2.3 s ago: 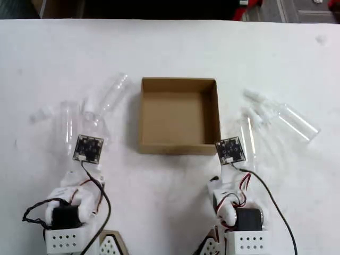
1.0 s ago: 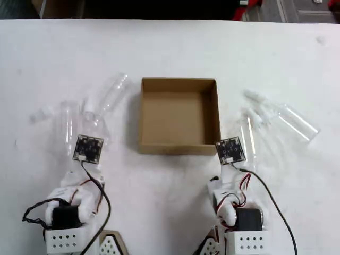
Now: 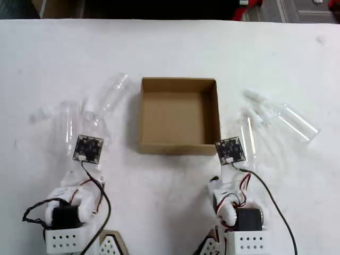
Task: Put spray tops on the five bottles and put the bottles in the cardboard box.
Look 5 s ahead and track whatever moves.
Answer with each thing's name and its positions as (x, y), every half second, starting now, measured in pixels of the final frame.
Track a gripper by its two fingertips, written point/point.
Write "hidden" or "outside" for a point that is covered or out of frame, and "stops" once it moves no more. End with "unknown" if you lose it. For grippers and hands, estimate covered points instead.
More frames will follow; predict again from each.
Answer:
right gripper: (217, 177)/(222, 176) (217, 177)/(222, 176) (217, 177)/(222, 176) (217, 177)/(222, 176) (217, 177)/(222, 176) (217, 172)/(222, 171) (218, 151)/(224, 150) (219, 144)/(225, 143) stops

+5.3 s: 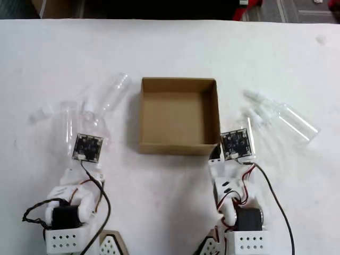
left gripper: (95, 169)/(90, 169) (95, 169)/(90, 169) (95, 169)/(90, 169) (95, 169)/(90, 169) (95, 169)/(90, 169) (95, 169)/(90, 169) (95, 169)/(90, 169) (95, 169)/(90, 169) (95, 171)/(90, 170) (96, 172)/(90, 171) (85, 148)/(80, 148)
right gripper: (219, 144)/(225, 143) (232, 145)/(238, 144) (235, 146)/(241, 144) (227, 146)/(232, 143) (226, 150)/(231, 147) (225, 157)/(230, 155) (222, 161)/(227, 158) (221, 163)/(226, 159) (221, 163)/(226, 159) (222, 158)/(228, 155) (225, 140)/(231, 137)

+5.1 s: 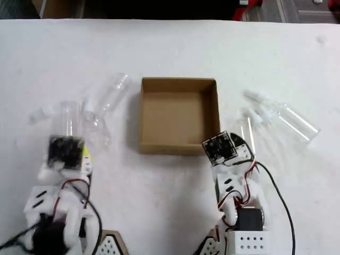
left gripper: (83, 142)/(78, 142) (102, 134)/(97, 132) (122, 125)/(117, 123) (129, 121)/(124, 118) (116, 123)/(110, 120) (100, 120)/(88, 115) (96, 120)/(79, 113) (99, 122)/(83, 115) (98, 124)/(83, 117) (98, 125)/(84, 119) (97, 126)/(84, 121)

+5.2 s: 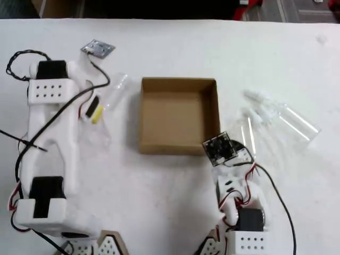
clear plastic bottle: (96, 130) (109, 108) hidden hidden hidden hidden hidden (171, 95) stops
left gripper: (98, 126)/(84, 121) (110, 106)/(98, 99) (172, 99)/(162, 89) (173, 98)/(163, 88) (174, 96)/(164, 87) (175, 96)/(166, 87) (179, 96)/(166, 85) (179, 90)/(163, 78) (175, 78)/(157, 66) (144, 93)/(137, 87) (145, 104)/(140, 99)

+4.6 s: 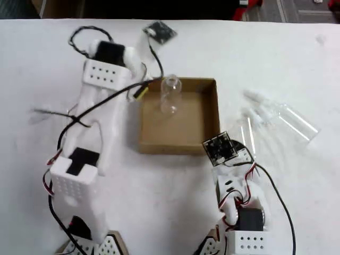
clear plastic bottle: (171, 95) (171, 95) (171, 95) (175, 93) (180, 91) (182, 89) stops
left gripper: (137, 98)/(132, 93) (147, 105)/(143, 101) (158, 113)/(153, 109) (165, 114)/(161, 110) (171, 113)/(167, 109) (169, 111)/(165, 107) (157, 105)/(152, 101) (136, 95)/(131, 91) (117, 97)/(112, 93) (99, 117)/(94, 113) (81, 136)/(76, 133)

